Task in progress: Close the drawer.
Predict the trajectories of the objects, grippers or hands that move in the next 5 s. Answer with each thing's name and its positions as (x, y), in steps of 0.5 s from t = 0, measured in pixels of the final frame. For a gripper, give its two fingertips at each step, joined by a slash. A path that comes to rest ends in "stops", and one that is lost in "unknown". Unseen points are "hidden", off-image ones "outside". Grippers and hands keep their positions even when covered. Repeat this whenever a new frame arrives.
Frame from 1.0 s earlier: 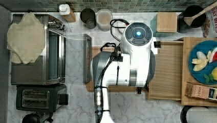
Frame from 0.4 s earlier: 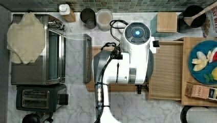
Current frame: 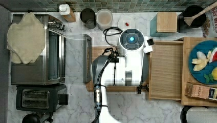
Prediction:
wooden drawer with black handle: (167, 70) (167, 70) (167, 70) (167, 70) (169, 70) (171, 70) (177, 70) (187, 71) (198, 71) stops
gripper: (130, 61)/(127, 59) (130, 66)/(127, 65) (132, 67)/(129, 66) (131, 65)/(129, 64) (136, 65)/(133, 65) (144, 66)/(141, 65) (149, 66)/(146, 66) (165, 67)/(163, 67) (173, 68)/(170, 68) stops

